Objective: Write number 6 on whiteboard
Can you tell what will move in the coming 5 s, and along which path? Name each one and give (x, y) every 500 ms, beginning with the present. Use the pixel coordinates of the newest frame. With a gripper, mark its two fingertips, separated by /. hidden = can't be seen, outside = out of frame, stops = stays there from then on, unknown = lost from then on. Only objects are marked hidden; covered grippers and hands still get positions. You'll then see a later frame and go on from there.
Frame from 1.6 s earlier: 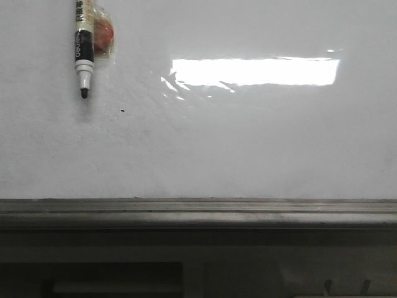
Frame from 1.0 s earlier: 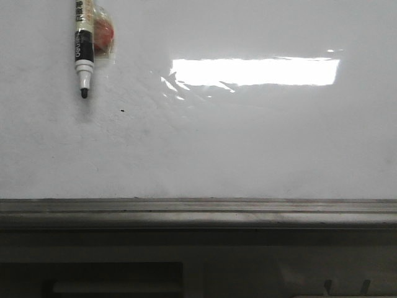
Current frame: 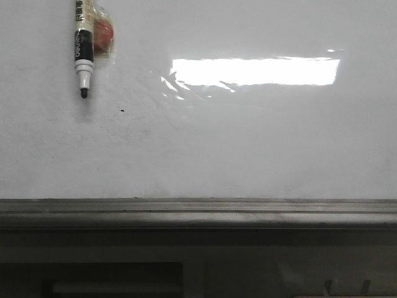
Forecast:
black marker with taped red magnet: (91, 35) (91, 35) (91, 35) (91, 35) (91, 35) (100, 41) (118, 45) (138, 44) (153, 46) (148, 53) (148, 58)
left gripper: outside outside outside outside (73, 23)/(48, 45) (106, 42)/(87, 57) (116, 51)/(102, 64) (130, 55)/(116, 69) (140, 60)/(125, 75) (134, 68)/(117, 85) (134, 63)/(119, 67)
right gripper: outside outside outside outside outside outside outside outside outside (170, 1)/(184, 21) (169, 9)/(188, 30)

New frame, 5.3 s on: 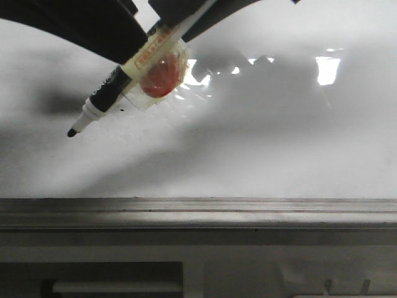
black marker with taped red magnet: (146, 66) (188, 4) hidden (211, 59) (251, 27) (246, 23) (241, 18) (226, 19) (211, 19) (200, 18) (194, 15)
left gripper: (138, 48)/(134, 14) outside outside outside outside outside outside outside outside (196, 32)/(174, 43) (193, 37)/(171, 39)
right gripper: (161, 15)/(185, 39) outside outside (227, 31)/(247, 47) (276, 2)/(294, 12) outside outside outside outside outside outside

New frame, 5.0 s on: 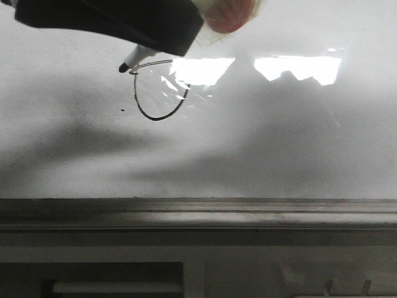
black marker with taped red magnet: (194, 15) (194, 17) (167, 14) (113, 22) (59, 31) (47, 32) stops
left gripper: (193, 37)/(171, 39) (192, 48)/(176, 32) (176, 33)/(156, 27) (124, 41)/(105, 42) (72, 49)/(53, 57) (64, 51)/(45, 61) (61, 13)/(33, 12) outside outside outside outside

